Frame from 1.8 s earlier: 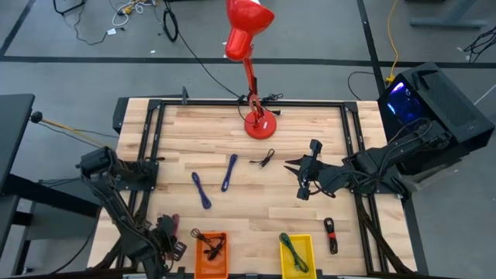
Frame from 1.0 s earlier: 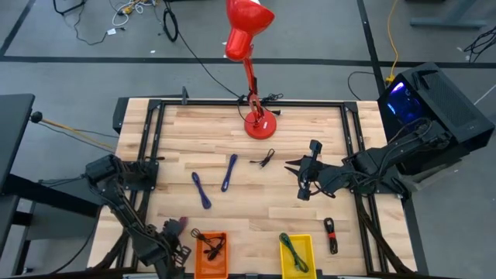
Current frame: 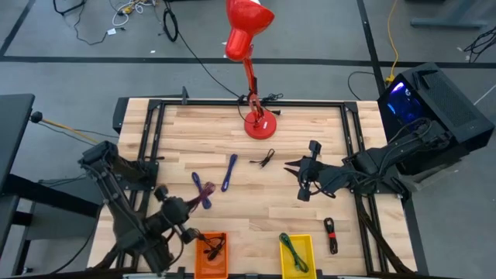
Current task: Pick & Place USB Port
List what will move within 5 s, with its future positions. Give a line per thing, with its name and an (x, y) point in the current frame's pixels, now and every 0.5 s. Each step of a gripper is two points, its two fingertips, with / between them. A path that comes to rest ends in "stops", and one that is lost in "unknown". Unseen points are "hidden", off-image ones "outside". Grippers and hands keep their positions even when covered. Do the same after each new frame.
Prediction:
maroon coiled cable: (198, 198) (234, 189) (261, 179) (267, 174) (268, 170) (269, 168) (271, 168) (272, 166) (283, 195) (290, 216) (293, 233)
robot's left gripper: (196, 201)/(196, 201) (226, 185)/(226, 185) (259, 179)/(259, 179) (263, 174)/(263, 174) (264, 169)/(264, 169) (264, 170)/(264, 170) (266, 171)/(266, 171) (266, 165)/(267, 170) (248, 152)/(251, 162) (241, 151)/(244, 160) (241, 152)/(244, 161)
robot's right gripper: (284, 168)/(285, 164) (275, 181)/(275, 177) (274, 187)/(274, 182) (272, 183)/(272, 171) (272, 178)/(272, 167) (272, 176)/(272, 165) (270, 169)/(271, 165) (271, 168)/(271, 166) (278, 188)/(278, 186) (291, 232)/(291, 231) (297, 256)/(297, 255)

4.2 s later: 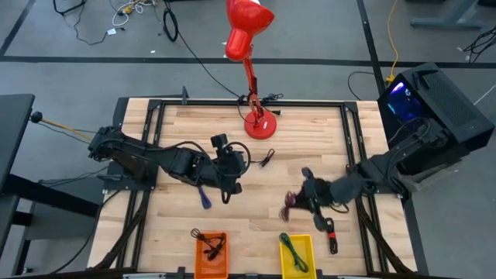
maroon coiled cable: (288, 206) (291, 223) (295, 240) (298, 257) (296, 256) (293, 256) stops
black cable with red strap: (331, 236) (331, 236) (331, 236) (331, 236) (331, 236) (331, 236) (331, 236) (330, 236) (328, 235) (325, 234) (322, 227)
robot's right gripper: (286, 207)/(286, 205) (294, 245)/(294, 244) (297, 258)/(297, 257) (297, 260)/(297, 255) (297, 251)/(298, 245) (317, 226)/(319, 221) (336, 240)/(339, 236) (329, 251)/(333, 245) (327, 248)/(330, 243) (324, 241)/(326, 238) (327, 231)/(327, 230)

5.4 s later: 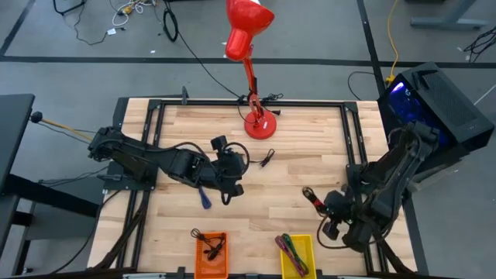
black cable with red strap: (318, 203) (299, 191) (280, 180) (269, 175) (261, 171) (253, 167) (238, 197) (222, 226) (210, 250) (211, 253) (215, 258)
robot's left gripper: (244, 155)/(247, 164) (269, 165)/(270, 175) (275, 170)/(275, 181) (275, 172)/(275, 178) (273, 169)/(273, 172) (251, 168)/(251, 170) (221, 201)/(222, 203) (212, 236)/(213, 239) (213, 250)/(214, 251) (209, 253)/(210, 255) (206, 247)/(213, 255)
robot's right gripper: (320, 209)/(320, 209) (298, 186)/(298, 186) (282, 181)/(282, 181) (273, 180)/(273, 180) (273, 180)/(274, 177) (281, 177)/(283, 171) (296, 165)/(298, 161) stops

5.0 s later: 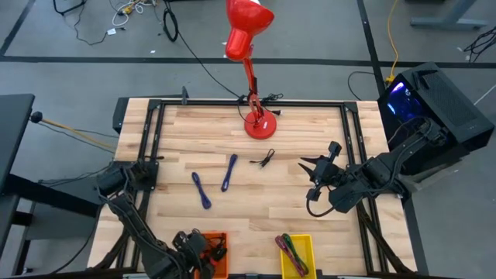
blue coiled cable: (201, 191) (201, 191) (203, 191) (204, 191) (205, 190) (205, 187) (215, 182) (227, 176) (235, 173) stops
robot's left gripper: (206, 247)/(213, 255) (186, 208)/(194, 214) (184, 191)/(192, 195) (197, 190)/(204, 192) (201, 186)/(207, 187) (201, 185)/(204, 186) (206, 182)/(207, 183) (225, 175)/(226, 176) (238, 171)/(238, 172) stops
robot's right gripper: (298, 163)/(300, 159) (298, 164)/(300, 160) (298, 165)/(300, 161) (298, 165)/(300, 161) (298, 168)/(300, 163) (298, 168)/(299, 163) (298, 168)/(299, 164) (295, 168)/(297, 164) (268, 177)/(269, 172) (252, 174)/(252, 168) (242, 175)/(242, 170)

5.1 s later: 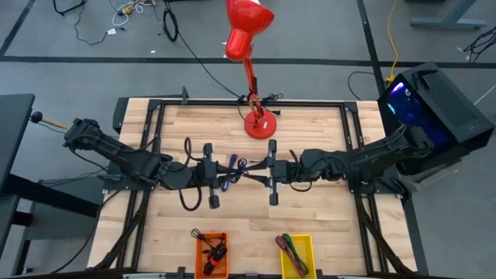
blue coiled cable: (236, 172) (251, 185) (266, 198) (280, 215) (290, 245) (293, 250) (296, 253) stops
robot's left gripper: (240, 171)/(241, 172) (240, 169)/(241, 172) (235, 161)/(238, 170) (227, 154)/(230, 162) (227, 154)/(229, 162) (227, 154)/(229, 163) (225, 155)/(228, 163) (225, 155)/(228, 163) (225, 153)/(228, 161) (223, 152)/(227, 157) (222, 164)/(227, 168)
robot's right gripper: (242, 174)/(242, 169) (242, 171)/(242, 170) (255, 171)/(255, 171) (284, 212)/(284, 212) (291, 245)/(291, 245) (294, 246)/(294, 246) (299, 254)/(299, 254) (300, 254)/(300, 251) (295, 242)/(296, 236) (291, 211)/(293, 203) (287, 196)/(290, 189)

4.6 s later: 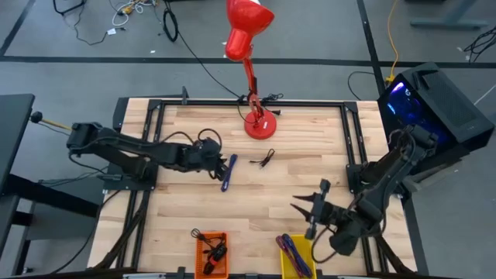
blue coiled cable: (229, 173) (229, 173) (229, 173) (228, 173) (234, 171) (247, 170) (255, 178) (254, 187) (252, 185) (251, 183) (252, 179)
robot's left gripper: (223, 155)/(227, 160) (224, 166)/(228, 169) (226, 170)/(230, 173) (227, 172)/(229, 173) (231, 172)/(231, 173) (246, 170)/(246, 171) (256, 178)/(256, 180) (254, 186)/(254, 187) (253, 179)/(253, 181) (252, 176)/(252, 178) (252, 173)/(252, 175)
robot's right gripper: (291, 205)/(293, 198) (288, 196)/(290, 190) (287, 198)/(289, 191) (287, 198)/(289, 191) (287, 198)/(290, 191) (285, 191)/(287, 185) (268, 187)/(271, 180) (256, 186)/(257, 178) (255, 186)/(256, 178) (255, 187)/(256, 179) (256, 193)/(256, 186)

